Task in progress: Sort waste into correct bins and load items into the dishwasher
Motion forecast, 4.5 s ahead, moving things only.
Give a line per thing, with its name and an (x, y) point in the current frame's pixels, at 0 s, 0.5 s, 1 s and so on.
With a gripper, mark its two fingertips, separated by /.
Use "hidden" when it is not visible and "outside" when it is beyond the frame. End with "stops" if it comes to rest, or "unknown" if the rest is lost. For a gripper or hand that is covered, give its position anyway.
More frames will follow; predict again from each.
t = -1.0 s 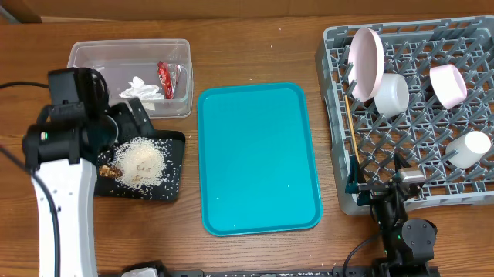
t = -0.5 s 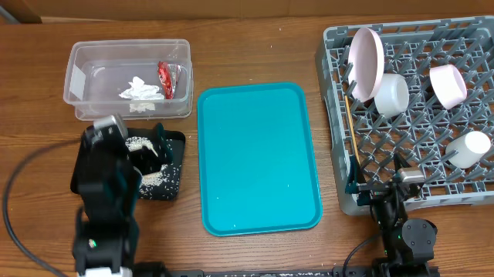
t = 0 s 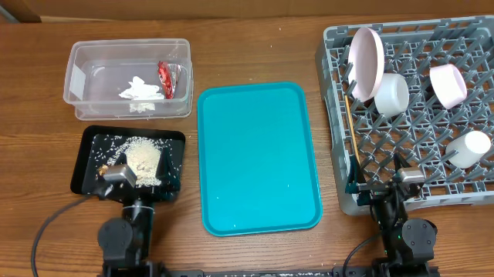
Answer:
robot's left gripper: (125, 155)/(164, 149) (124, 167)/(162, 158) (125, 167)/(164, 159) (132, 165)/(172, 161) (142, 161)/(184, 165) stops

